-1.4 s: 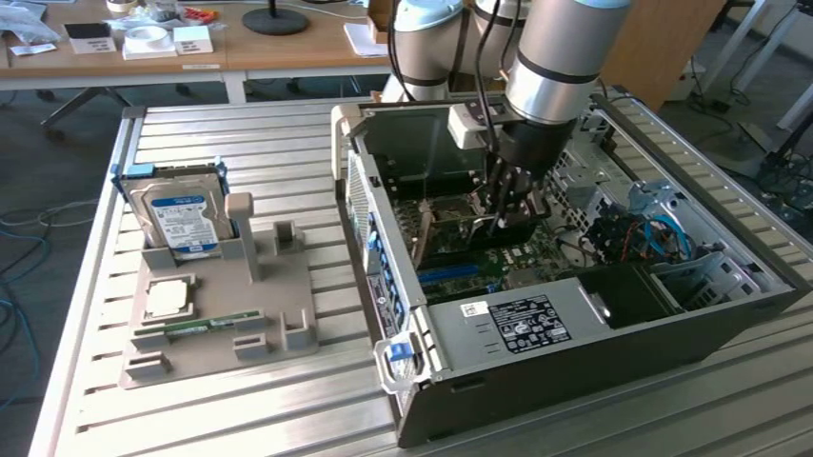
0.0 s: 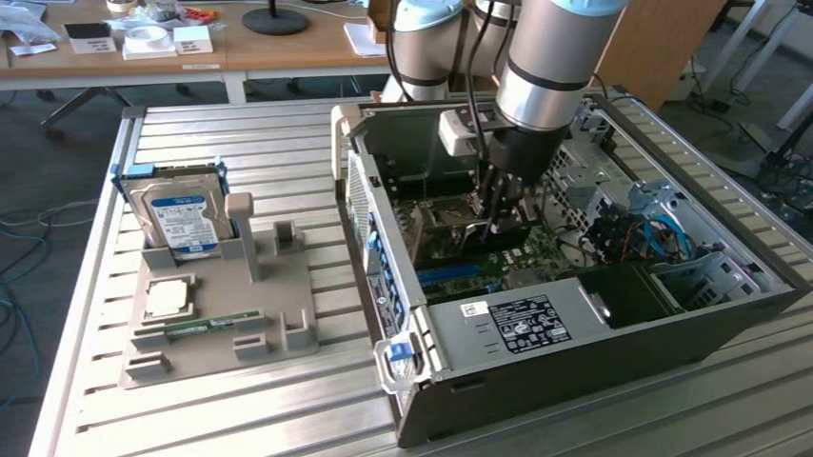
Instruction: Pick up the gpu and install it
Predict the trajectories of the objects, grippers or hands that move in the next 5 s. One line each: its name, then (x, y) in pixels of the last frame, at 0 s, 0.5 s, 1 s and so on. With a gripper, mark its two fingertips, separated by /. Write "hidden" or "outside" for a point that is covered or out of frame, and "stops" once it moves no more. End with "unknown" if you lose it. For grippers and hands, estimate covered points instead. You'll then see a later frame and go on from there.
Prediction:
gripper: (483, 229)/(488, 239) (480, 232)/(485, 242) (478, 234)/(483, 244) (477, 234)/(481, 245) (476, 235)/(480, 245) (475, 236)/(479, 246) (474, 237)/(478, 247) (473, 237)/(477, 247) stops

